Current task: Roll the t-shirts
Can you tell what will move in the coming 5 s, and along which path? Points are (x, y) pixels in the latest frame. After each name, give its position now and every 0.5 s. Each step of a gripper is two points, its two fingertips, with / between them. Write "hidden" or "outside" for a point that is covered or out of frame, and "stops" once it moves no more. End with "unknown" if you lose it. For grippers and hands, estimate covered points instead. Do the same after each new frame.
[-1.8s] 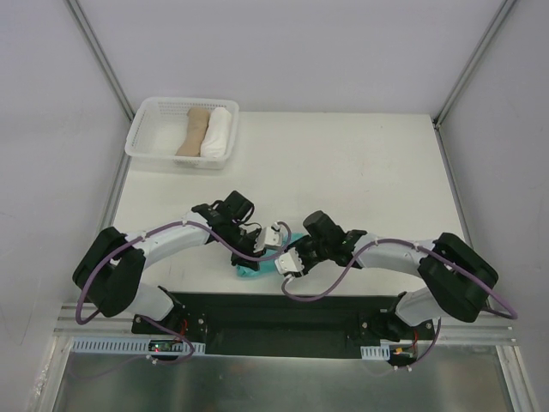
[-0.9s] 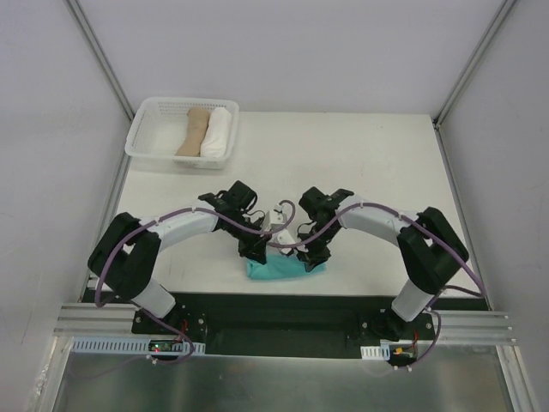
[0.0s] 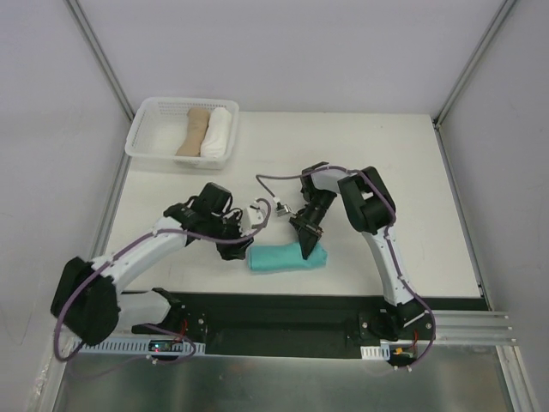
teal rolled t-shirt: (287, 257) (288, 254) (292, 248) (292, 251) (291, 251) (287, 249) (283, 249) (282, 245) stops
robot's left gripper: (242, 244)/(245, 256) (267, 250)/(265, 270) (271, 251)/(270, 254) (270, 253)/(269, 256) (271, 253)/(271, 256) (268, 252)/(268, 255) (266, 250)/(266, 252) (258, 234)/(260, 244) (251, 216)/(260, 240) (273, 222)/(280, 250) (261, 215)/(271, 245)
robot's right gripper: (305, 258)/(305, 258) (304, 256)/(305, 256) (304, 250)/(310, 251) (354, 194)/(372, 174) (330, 270)/(332, 239) (313, 266)/(313, 235) (309, 267)/(305, 239) (301, 244)/(300, 238) (303, 238)/(302, 232) stops

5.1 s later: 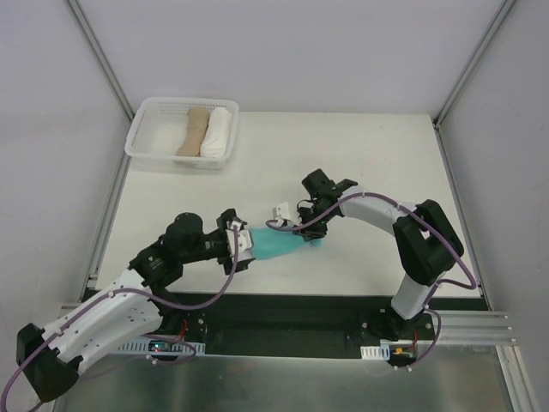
teal rolled t-shirt: (284, 242) (286, 245) (288, 247) (290, 247) (292, 247) (291, 248) (292, 249) (293, 245) (264, 205) (202, 128) (176, 115)
robot's left gripper: (247, 223)/(255, 256) (256, 231)/(261, 263) (270, 231)/(276, 262) (280, 233)/(284, 262) (286, 230)/(289, 259) (295, 225)/(295, 255) (294, 236)/(294, 259) (301, 241)/(301, 245) (268, 210)/(270, 215) (177, 96)/(184, 99) (153, 118)/(159, 120)
robot's right gripper: (305, 240)/(304, 235) (303, 240)/(302, 235) (306, 253)/(302, 226) (315, 232)/(318, 206) (324, 223)/(332, 199) (331, 216)/(341, 193) (334, 216)/(345, 193) (335, 215)/(347, 193) (361, 184)/(384, 171) (361, 185)/(386, 178) (361, 184)/(386, 178)

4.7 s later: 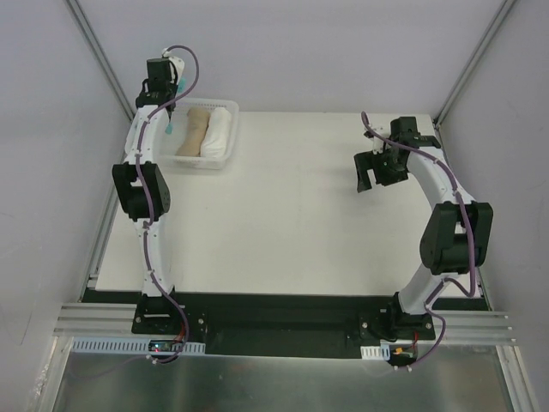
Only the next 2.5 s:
teal rolled t-shirt: (175, 105) (178, 124) (180, 133) (185, 133) (193, 136) (199, 140)
white plastic basket: (183, 132) (182, 132) (183, 131) (188, 130) (198, 134) (210, 139)
tan rolled t-shirt: (194, 132) (194, 132) (195, 131) (200, 131) (210, 134) (221, 139)
white rolled t-shirt: (216, 132) (216, 132) (216, 132) (221, 133) (232, 136) (243, 140)
robot's left gripper: (155, 99)/(161, 101) (157, 126)/(162, 128) (164, 137)/(169, 139) (180, 135)/(185, 138) (193, 139)/(201, 143) (195, 116)/(219, 127)
robot's right gripper: (359, 190)/(384, 184) (362, 188)/(387, 181) (362, 194)/(387, 186) (360, 196)/(384, 187) (358, 192)/(381, 184) (353, 176)/(377, 168)

